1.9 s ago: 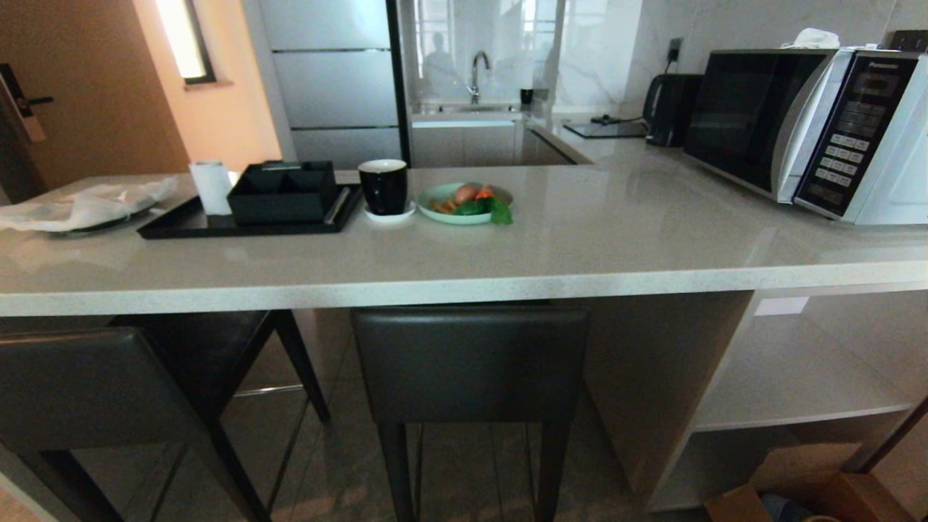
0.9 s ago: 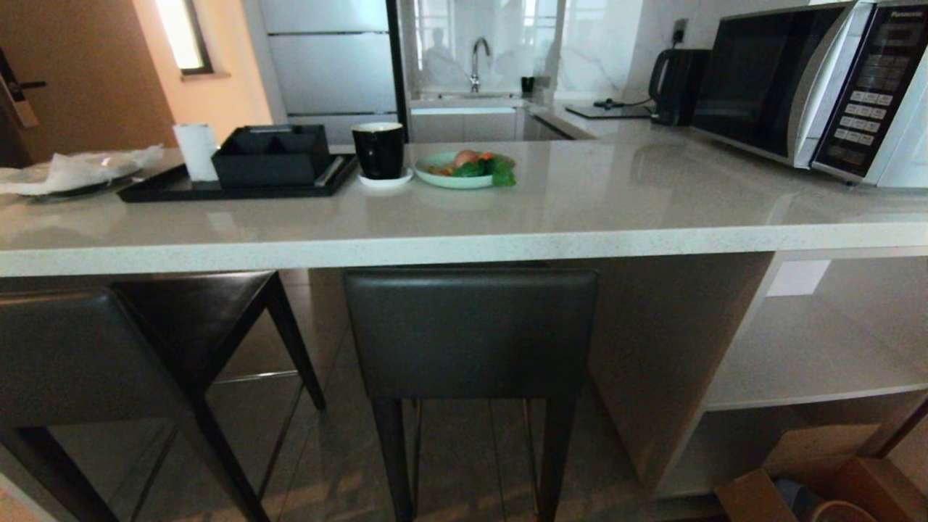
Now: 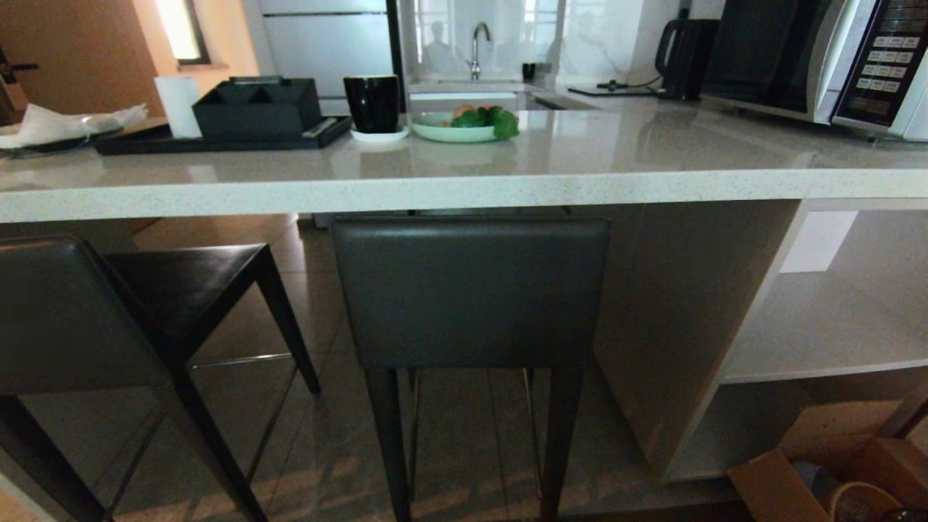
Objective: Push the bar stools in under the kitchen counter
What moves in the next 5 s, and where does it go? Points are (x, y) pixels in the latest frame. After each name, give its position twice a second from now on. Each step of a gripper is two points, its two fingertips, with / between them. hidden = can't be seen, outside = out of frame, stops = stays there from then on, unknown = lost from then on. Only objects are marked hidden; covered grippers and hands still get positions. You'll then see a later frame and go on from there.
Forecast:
dark leather bar stool: (122, 354) (136, 339) (139, 336) (159, 333) (190, 330) (225, 329) (270, 330) (324, 331) (384, 331) (419, 331) (416, 331)

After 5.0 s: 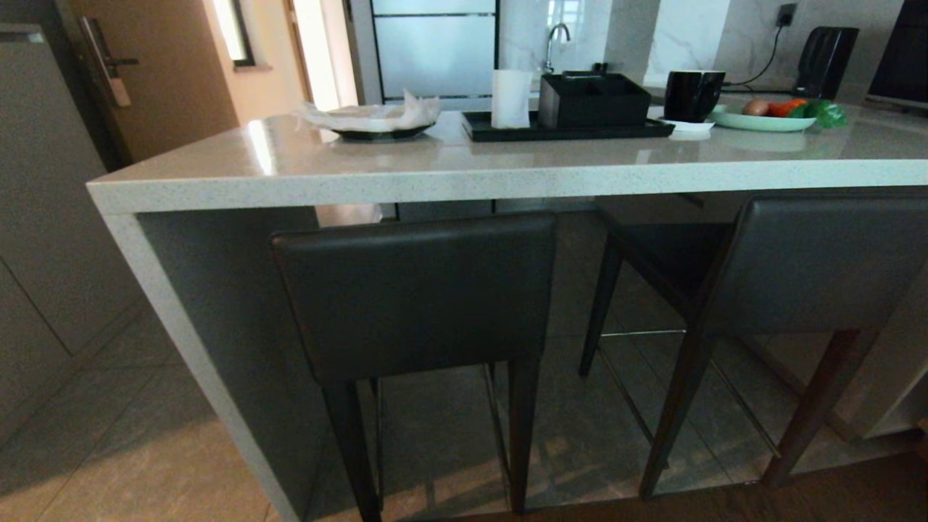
dark leather bar stool: (416, 331) (416, 332) (413, 349) (403, 380) stops
robot's left gripper: outside outside outside outside outside outside outside outside outside (11, 475)/outside (166, 443)/outside
robot's right gripper: outside outside outside outside outside outside outside outside outside outside (808, 443)/(854, 393)

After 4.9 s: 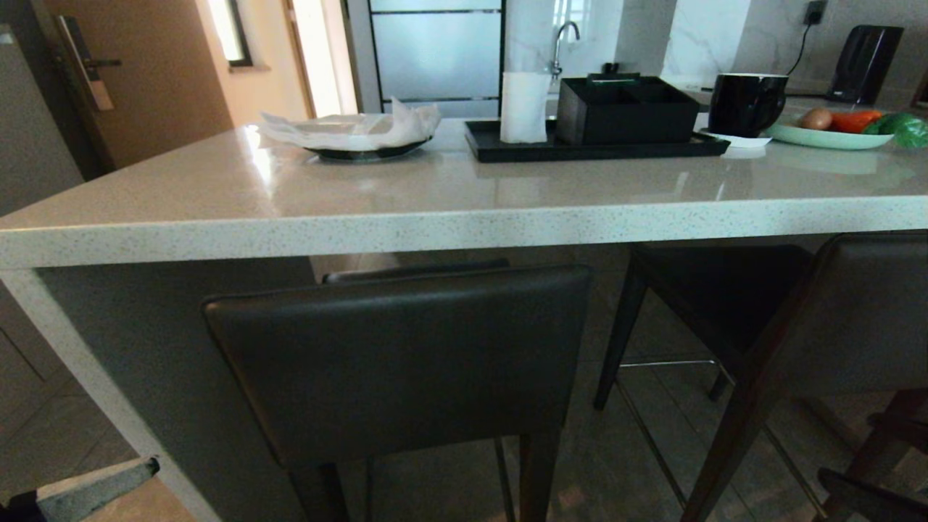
robot's left gripper: (156, 445)/outside (199, 382)/(219, 440) (180, 393)/(169, 467) (212, 364)/(205, 420) (237, 351)/(238, 401) (249, 352)/(252, 397) (260, 351)/(262, 397) (278, 352)/(281, 399) (289, 353)/(292, 401) stops
robot's right gripper: (821, 456)/(869, 403) (772, 416)/(776, 361) (703, 418)/(706, 363) (626, 391)/(644, 347) (601, 371)/(621, 331) (570, 366)/(591, 324) (544, 366)/(565, 323) (536, 372)/(557, 327) (526, 371)/(548, 324) (512, 379)/(533, 328) (511, 379)/(533, 329)

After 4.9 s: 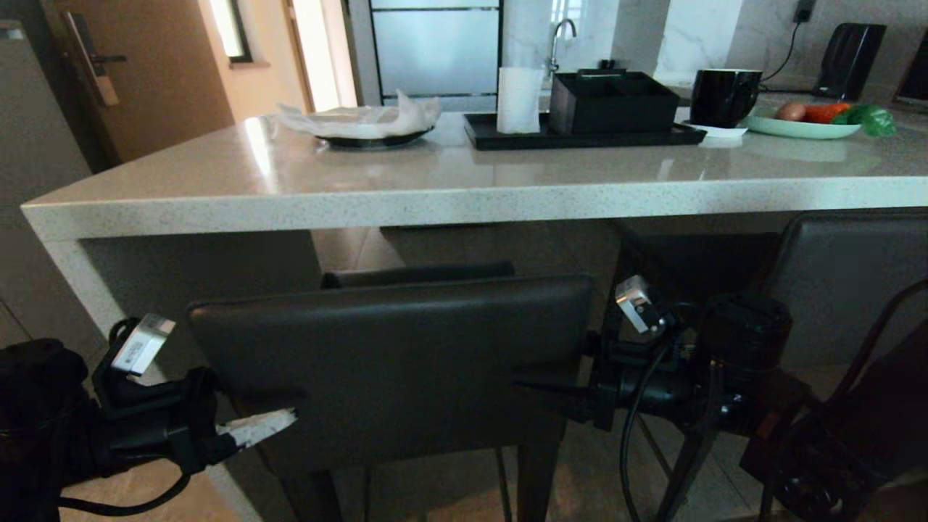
robot's left gripper: (292, 358)/(295, 408) (291, 360)/(294, 411) (289, 366)/(291, 420) (287, 369)/(289, 424) (287, 367)/(290, 420) (268, 363)/(276, 408) (206, 390)/(212, 430) (103, 375)/(143, 400) (47, 345)/(139, 328) (64, 306)/(166, 281) outside/(56, 296)
robot's right gripper: (511, 379)/(533, 329) (512, 382)/(534, 332) (517, 391)/(538, 339) (520, 393)/(541, 339) (522, 394)/(542, 340) (546, 378)/(566, 331) (607, 390)/(620, 343) (662, 338)/(715, 321) (828, 268)/outside outside outside

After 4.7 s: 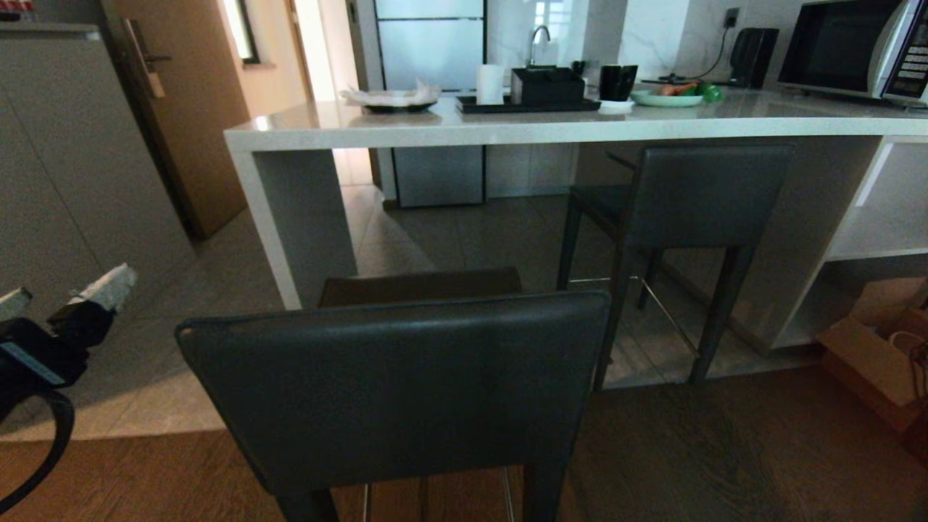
robot's left gripper: (28, 282)/(133, 258) outside/(8, 385) outside/(43, 521) outside outside outside outside outside outside stops

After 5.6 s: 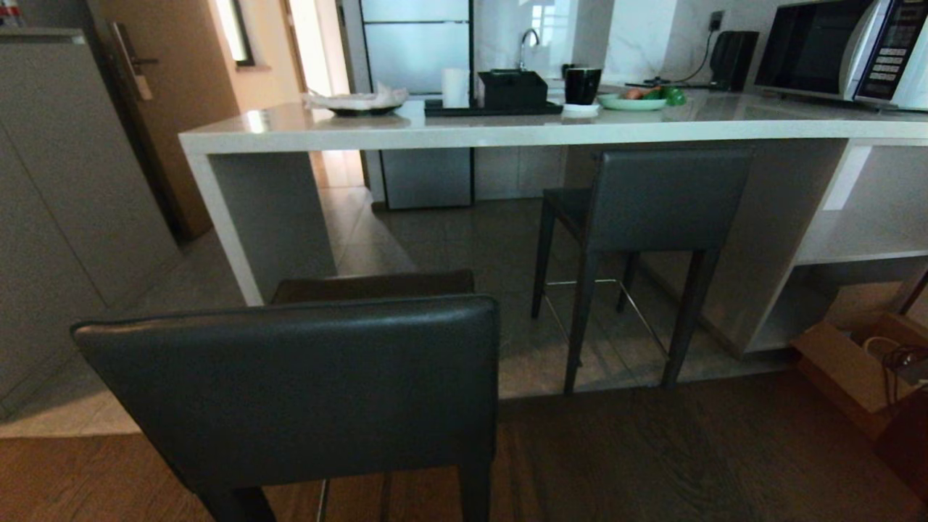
dark leather bar stool: (307, 397) (243, 396) (199, 396) (169, 395) (145, 392) (137, 391) (135, 391) (119, 404) (99, 428) (82, 453) (70, 474)

